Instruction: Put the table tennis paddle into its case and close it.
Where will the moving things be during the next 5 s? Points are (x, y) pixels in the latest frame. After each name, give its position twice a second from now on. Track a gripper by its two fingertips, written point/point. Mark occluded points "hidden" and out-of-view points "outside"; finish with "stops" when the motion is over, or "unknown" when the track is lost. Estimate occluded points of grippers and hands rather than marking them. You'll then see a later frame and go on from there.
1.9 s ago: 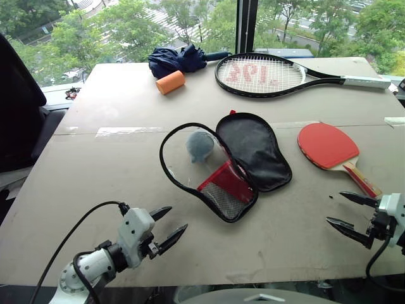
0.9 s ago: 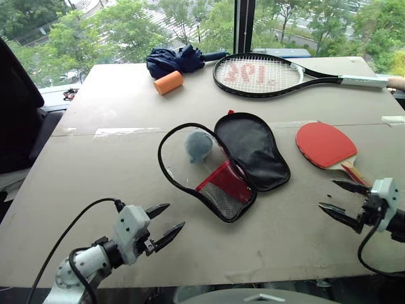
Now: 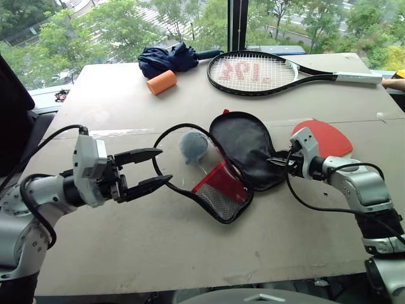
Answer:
red table tennis paddle: (328, 150) (328, 150) (329, 150) (329, 150) (319, 141) (272, 144) (259, 148) (257, 151) (257, 153) (255, 152) (248, 149)
red and black paddle case: (220, 165) (231, 176) (233, 178) (231, 176) (231, 176) (231, 175) (230, 175) (228, 175) (227, 175) (224, 175) (220, 174)
left gripper: (163, 151)/(173, 176) (171, 151)/(180, 178) (180, 149)/(186, 177) (190, 145)/(195, 175) (192, 142)/(198, 172) (190, 138)/(196, 167) (188, 139)/(194, 168) (186, 142)/(192, 171) (180, 147)/(185, 174) (172, 152)/(176, 180) (167, 157)/(171, 185)
right gripper: (266, 160)/(271, 158) (282, 174)/(286, 171) (313, 172)/(328, 163) (339, 179)/(355, 169) (333, 173)/(343, 168) (283, 178)/(292, 173) (266, 180)/(278, 173) (260, 182)/(274, 172) (258, 183)/(273, 170) (263, 185)/(269, 179) (260, 180)/(265, 176)

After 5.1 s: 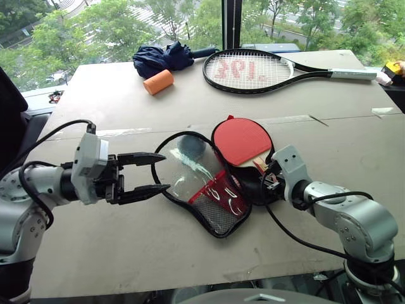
red table tennis paddle: (247, 149) (243, 149) (243, 149) (249, 149) (254, 149) (254, 149) (253, 149) (249, 149) (245, 149) (242, 158) (242, 165)
red and black paddle case: (219, 174) (217, 171) (217, 172) (223, 170) (232, 169) (256, 156) (255, 156) (251, 156) (247, 157) (244, 167) (243, 176)
blue-grey plush zipper charm: (192, 146) (192, 146) (192, 146) (197, 144) (204, 143) (200, 143) (200, 144) (197, 145) stops
left gripper: (166, 158)/(170, 186) (165, 158)/(169, 186) (160, 168)/(166, 193) (156, 189)/(166, 207) (202, 163)/(200, 187) (256, 129)/(266, 148) (227, 129)/(237, 151) (206, 133)/(211, 160) (201, 132)/(207, 159) (202, 131)/(207, 158) (198, 132)/(204, 158)
right gripper: (259, 179)/(264, 175) (252, 179)/(260, 174) (262, 178)/(285, 161) (321, 198)/(329, 167) (327, 186)/(336, 153) (333, 177)/(348, 145) (306, 164)/(321, 140) (274, 159)/(277, 157) (259, 159)/(261, 158) (255, 173)/(257, 171) (258, 183)/(266, 176)

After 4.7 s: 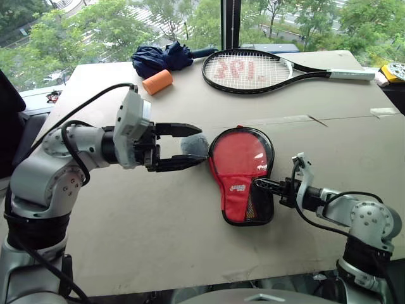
red table tennis paddle: (241, 164) (243, 166) (245, 168) (246, 168) (246, 168) (247, 168) (251, 169) stops
red and black paddle case: (242, 175) (244, 177) (245, 179) (246, 180) (246, 180) (247, 180) (251, 181) stops
blue-grey plush zipper charm: (195, 147) (196, 148) (197, 148) (199, 147) (203, 142) (211, 126) (237, 121) (252, 114) (278, 115) (292, 130) (270, 147)
left gripper: (202, 130)/(208, 158) (195, 132)/(201, 158) (187, 133)/(193, 157) (180, 134)/(188, 151) (199, 141)/(203, 154) (207, 129)/(208, 133) (234, 121)/(236, 125) (252, 113)/(255, 116) (276, 112)/(278, 117) (295, 108)/(302, 116) (284, 98)/(301, 115)
right gripper: (254, 181)/(256, 179) (261, 184)/(272, 174) (261, 188)/(277, 170) (233, 192)/(247, 168) (232, 192)/(247, 168) (234, 193)/(248, 168) (237, 194)/(251, 169) (238, 194)/(253, 170) (237, 194)/(253, 170) stops

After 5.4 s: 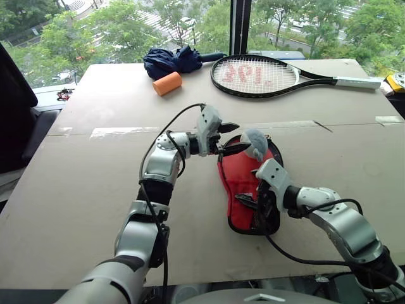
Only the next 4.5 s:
blue-grey plush zipper charm: (254, 144) (254, 145) (255, 144) (256, 141) (259, 136) (275, 136) (300, 162) (307, 228) (317, 262) (311, 229)
left gripper: (240, 126)/(251, 144) (239, 144)/(248, 164) (239, 155)/(248, 176) (240, 154)/(249, 174) (243, 152)/(253, 172) (255, 150)/(264, 169) (258, 149)/(268, 167) (259, 150)/(269, 167) (260, 151)/(270, 168) (229, 147)/(241, 165)
right gripper: (235, 196)/(251, 172) (237, 198)/(253, 174) (245, 172)/(265, 151) (252, 147)/(266, 135) (257, 137)/(262, 134) (274, 135)/(278, 133) (301, 160)/(305, 158) (309, 225)/(312, 223) (318, 263)/(324, 256) (329, 200)/(343, 187)

